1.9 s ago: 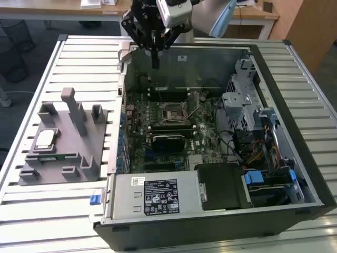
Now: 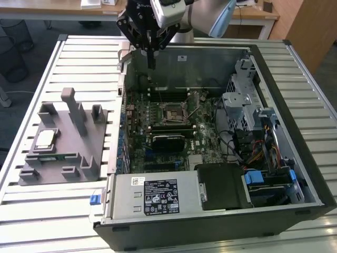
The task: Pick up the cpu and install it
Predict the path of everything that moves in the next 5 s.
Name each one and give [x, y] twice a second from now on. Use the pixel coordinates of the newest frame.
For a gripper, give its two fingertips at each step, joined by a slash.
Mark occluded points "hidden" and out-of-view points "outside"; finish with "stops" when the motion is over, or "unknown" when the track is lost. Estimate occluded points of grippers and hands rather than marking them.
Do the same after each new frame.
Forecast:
black robot gripper: [150, 69]/[154, 69] [146, 69]/[150, 69] [143, 69]/[147, 69] [140, 69]/[143, 69] [136, 69]/[140, 69] [133, 69]/[137, 69] [129, 69]/[133, 69] [126, 69]/[130, 69] [123, 69]/[127, 69] [120, 69]/[124, 70] [117, 69]/[121, 70]

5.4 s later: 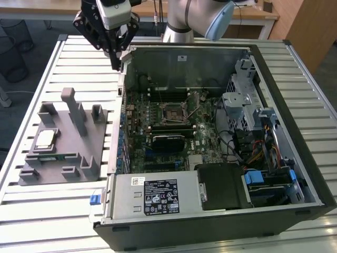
black robot gripper: [115, 70]/[118, 70] [112, 70]/[116, 70] [109, 70]/[113, 71] [106, 70]/[110, 71] [103, 70]/[106, 71] [100, 71]/[103, 71] [97, 71]/[100, 71] [94, 71]/[97, 71] [91, 71]/[94, 72] [87, 71]/[91, 72] [84, 71]/[88, 72]

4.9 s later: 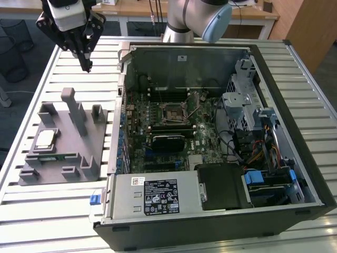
black robot gripper: [85, 71]/[88, 72] [82, 71]/[85, 72] [79, 71]/[82, 72] [75, 72]/[79, 72] [72, 72]/[76, 73] [69, 72]/[73, 73] [66, 72]/[70, 73] [63, 72]/[66, 73] [59, 72]/[63, 73] [56, 72]/[60, 73] [51, 73]/[54, 74]

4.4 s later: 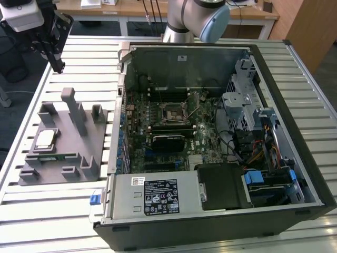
black robot gripper: [57, 72]/[61, 73] [52, 73]/[55, 74] [47, 73]/[50, 74] [42, 74]/[45, 74] [34, 74]/[37, 75] [25, 75]/[28, 75] [16, 75]/[20, 76] [9, 76]/[13, 76] [3, 76]/[7, 76] outside outside

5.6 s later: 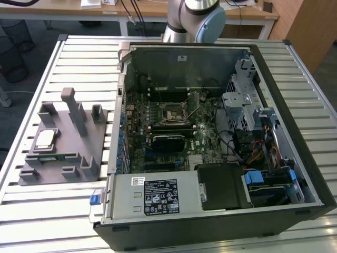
black robot gripper: outside [0, 77]/[2, 76] [2, 79]/[4, 78] [5, 83]/[7, 82] [11, 86]/[13, 85] [16, 90]/[19, 89] [19, 93]/[22, 92] [22, 96]/[25, 94] [25, 99]/[28, 97] [28, 102]/[31, 100] [30, 105]/[33, 103]

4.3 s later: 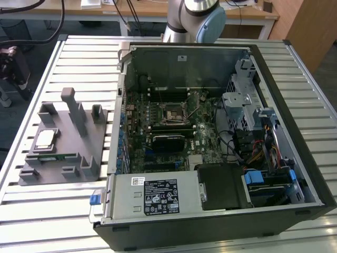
black robot gripper: [27, 101]/[30, 99] [29, 103]/[32, 102] [31, 106]/[34, 105] [33, 109]/[36, 107] [35, 112]/[38, 110] [37, 114]/[40, 112] [39, 116]/[42, 115] [41, 119]/[43, 117] [43, 121]/[45, 119] [44, 123]/[46, 121] [46, 125]/[48, 123]

